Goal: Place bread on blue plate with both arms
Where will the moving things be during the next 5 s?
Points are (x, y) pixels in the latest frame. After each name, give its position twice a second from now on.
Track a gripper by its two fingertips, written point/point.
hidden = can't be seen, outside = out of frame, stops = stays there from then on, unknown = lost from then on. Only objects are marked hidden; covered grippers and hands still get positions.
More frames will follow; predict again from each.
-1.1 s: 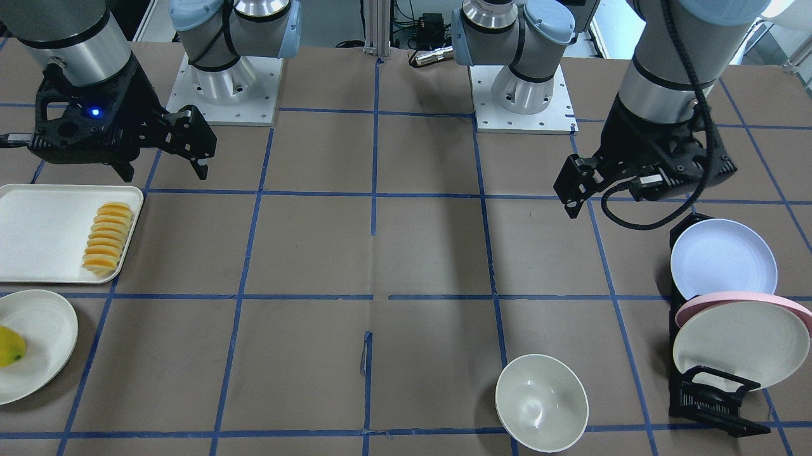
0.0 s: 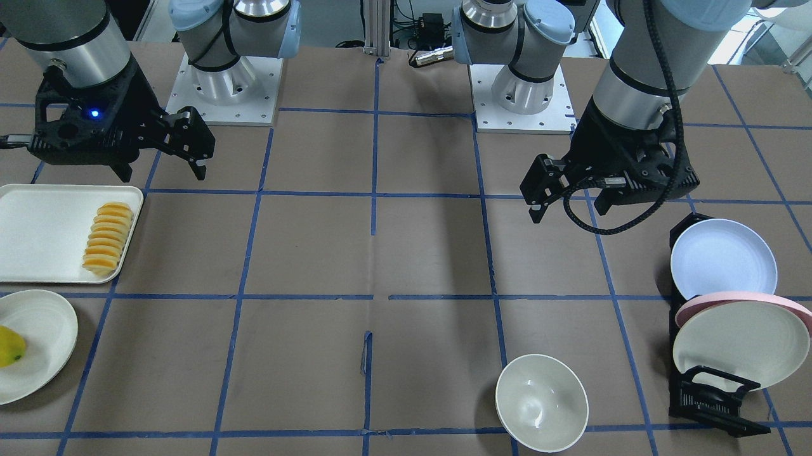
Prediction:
ridged yellow bread loaf: (108, 238) (108, 238) (108, 238) (108, 238) (108, 238) (108, 238) (108, 238) (107, 238) (96, 239) (87, 239) (83, 236)
blue plate: (723, 262) (723, 262) (723, 262) (723, 262) (723, 262) (723, 262) (725, 262) (726, 260) (720, 242) (689, 231) (563, 248)
robot's left gripper: (595, 211)/(536, 218) (643, 204)/(588, 217) (747, 196)/(717, 224) (777, 213)/(762, 245) (781, 223)/(766, 255) (770, 229)/(759, 251) (753, 236)/(749, 245) (756, 237)/(756, 237) (764, 220)/(764, 220) (735, 187)/(735, 187) (633, 195)/(633, 195)
robot's right gripper: (201, 175)/(133, 177) (227, 171)/(160, 170) (233, 171)/(167, 170) (162, 196)/(104, 191) (110, 232)/(60, 229) (109, 240)/(63, 238) (114, 237)/(68, 236) (127, 233)/(87, 234) (122, 233)/(98, 233) (81, 236)/(76, 236) (36, 235)/(30, 235)

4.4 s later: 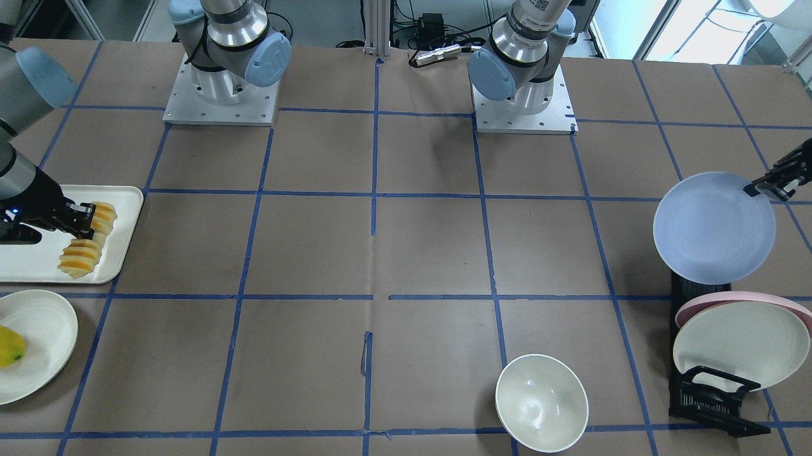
ridged yellow bread loaf: (88, 239) (83, 236) (79, 233) (105, 234) (168, 244) (247, 260) (326, 277) (358, 283) (368, 284) stops
blue plate: (714, 228) (588, 245) (462, 262) (392, 275) (380, 283) (380, 286) stops
robot's left gripper: (747, 192)/(747, 192) (660, 189)/(660, 189) (510, 232)/(510, 232) (439, 264)/(439, 264) (429, 274)/(429, 274) (485, 270)/(443, 274) (527, 214)/(473, 220) (543, 203)/(486, 208) stops
robot's right gripper: (91, 236)/(86, 236) (41, 236)/(35, 236) (56, 228)/(50, 229) (105, 225)/(99, 225) (175, 235)/(171, 235) (241, 256)/(237, 256) (330, 277)/(326, 276) (373, 276)/(370, 275) (388, 279)/(357, 276) (344, 278)/(293, 276) (256, 215)/(192, 215)

